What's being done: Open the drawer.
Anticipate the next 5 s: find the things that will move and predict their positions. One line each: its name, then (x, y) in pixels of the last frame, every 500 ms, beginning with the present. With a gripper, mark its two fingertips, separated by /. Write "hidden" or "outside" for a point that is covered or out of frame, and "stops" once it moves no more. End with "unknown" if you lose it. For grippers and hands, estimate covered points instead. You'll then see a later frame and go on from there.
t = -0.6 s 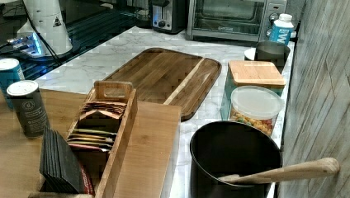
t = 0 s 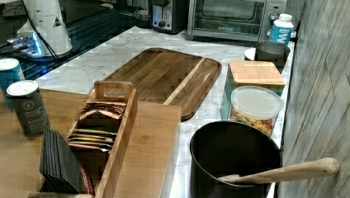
robot gripper: outside outside (135, 16)/(145, 9) (129, 30)/(140, 22) (120, 53)/(131, 43) (111, 73)/(123, 61) (103, 82)/(119, 70) (95, 91)/(114, 79) (92, 98)/(113, 86) (97, 101)/(117, 92) (100, 102)/(119, 96)

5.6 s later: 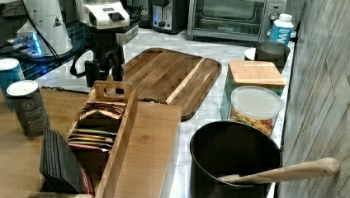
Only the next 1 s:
wooden drawer: (86, 140) (93, 122) (97, 112)
robot gripper: (100, 98)/(120, 95) (111, 87)/(132, 83) (117, 80)/(139, 77)

